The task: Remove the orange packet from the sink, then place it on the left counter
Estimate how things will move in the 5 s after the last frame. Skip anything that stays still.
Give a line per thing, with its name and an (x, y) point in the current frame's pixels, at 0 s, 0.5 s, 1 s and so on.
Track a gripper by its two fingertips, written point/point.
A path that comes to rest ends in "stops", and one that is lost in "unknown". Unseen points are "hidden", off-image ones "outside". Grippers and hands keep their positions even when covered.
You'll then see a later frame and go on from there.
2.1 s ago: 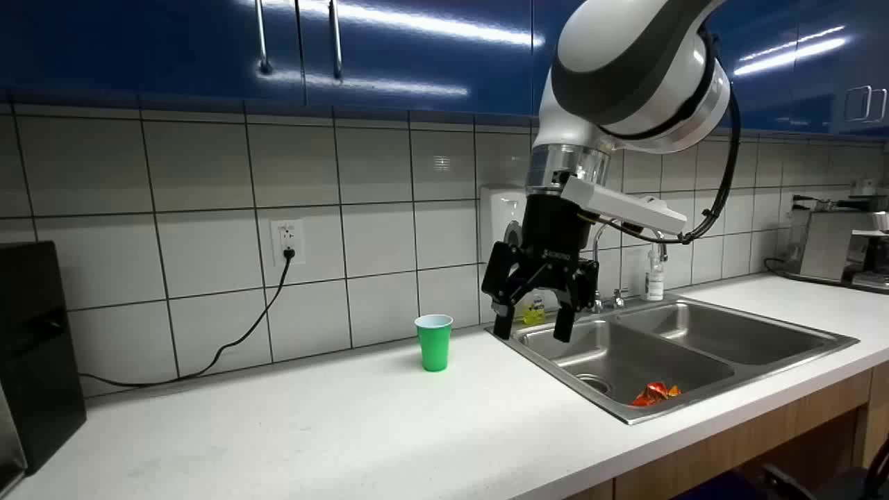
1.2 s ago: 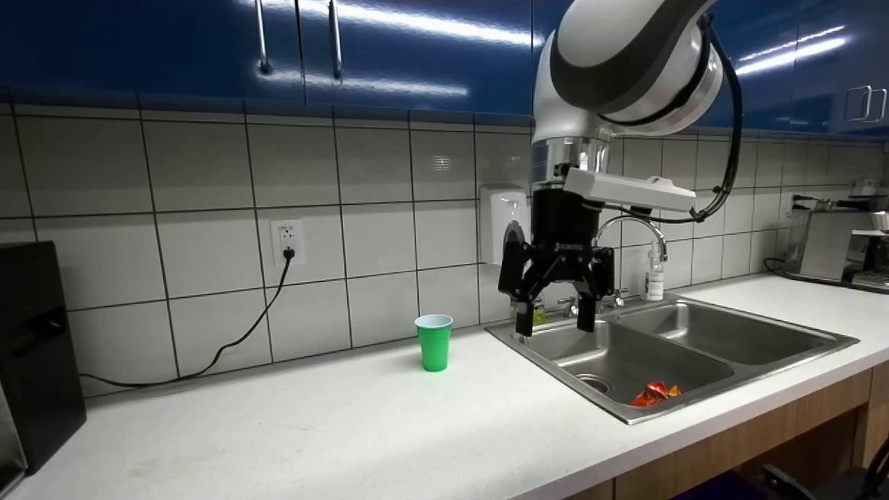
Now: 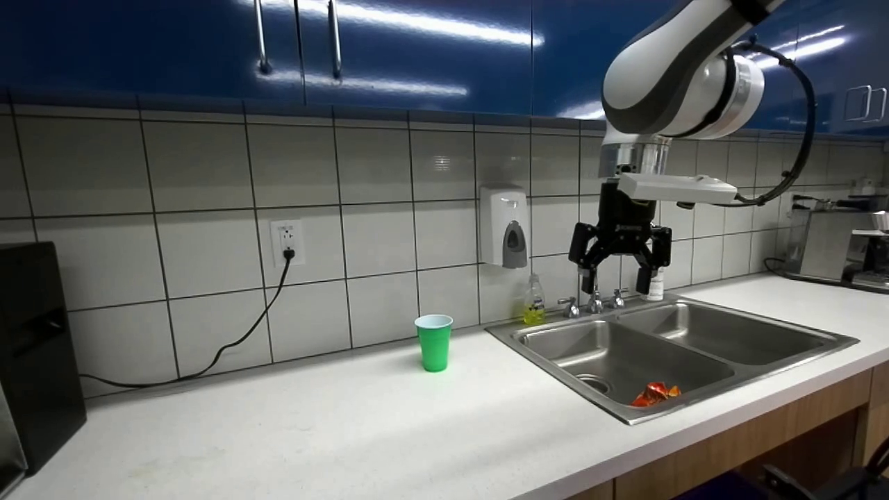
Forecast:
gripper: (637, 292)/(589, 293) (673, 291)/(625, 289) (699, 302)/(652, 298) (705, 310)/(660, 307) (698, 322)/(654, 321) (693, 326)/(652, 327) (691, 328)/(650, 328) (686, 335)/(646, 336) (684, 347)/(644, 349) (680, 362)/(642, 366) (682, 375)/(645, 381)

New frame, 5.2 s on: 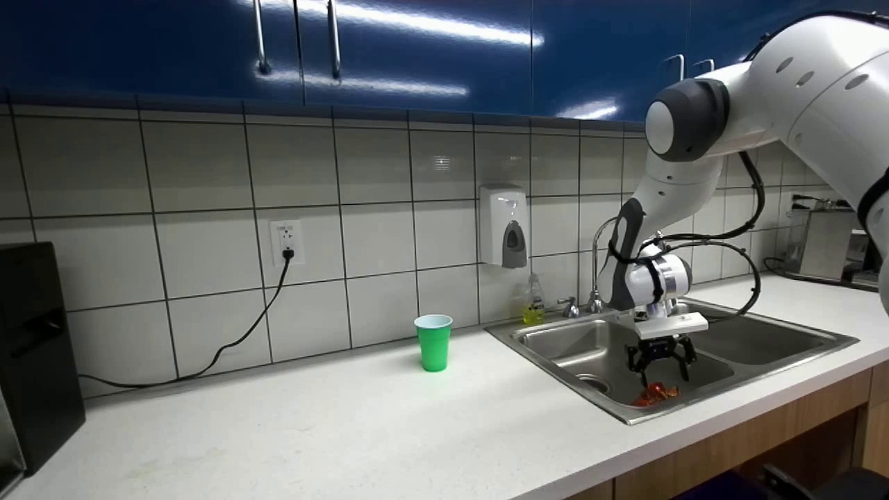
orange snack packet: (654, 397) (654, 397) (654, 397) (654, 397) (654, 397) (654, 397) (654, 397) (652, 397) (644, 377) (636, 355) (629, 341)
gripper: (684, 379)/(648, 386) (683, 382)/(647, 390) (680, 385)/(644, 393) (672, 385)/(637, 393) (667, 384)/(633, 392) (666, 389)/(636, 398) (656, 395)/(645, 398) (649, 395)/(649, 395) (642, 382)/(641, 382) (631, 349)/(631, 349) (628, 328)/(628, 328)

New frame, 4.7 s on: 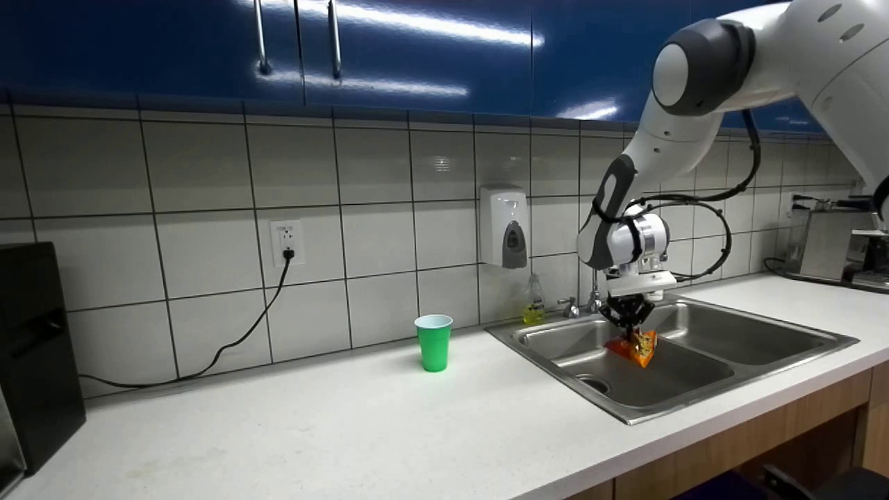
orange snack packet: (633, 347) (626, 340) (592, 360) (570, 378) (549, 396) (552, 401) stops
gripper: (630, 339)/(630, 339) (623, 330)/(623, 330) (589, 349)/(588, 349) (553, 369)/(553, 369) (541, 383)/(540, 384) (543, 390)/(543, 390) (544, 391)/(544, 391) (547, 391)/(545, 392) (557, 383)/(536, 394) (561, 366)/(528, 381) (563, 351)/(528, 363)

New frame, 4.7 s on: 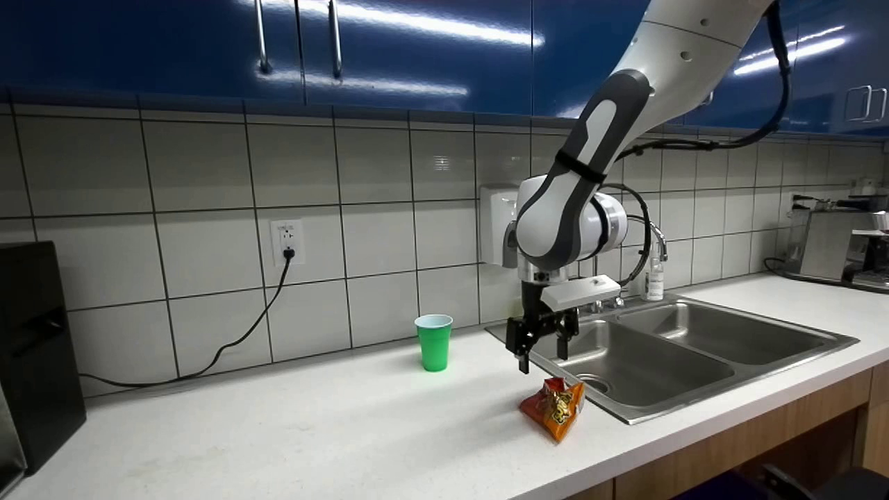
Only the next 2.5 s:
gripper: (559, 358)/(526, 371) (573, 345)/(537, 356) (605, 333)/(567, 343) (633, 335)/(592, 346) (648, 342)/(606, 354) (648, 343)/(607, 355)

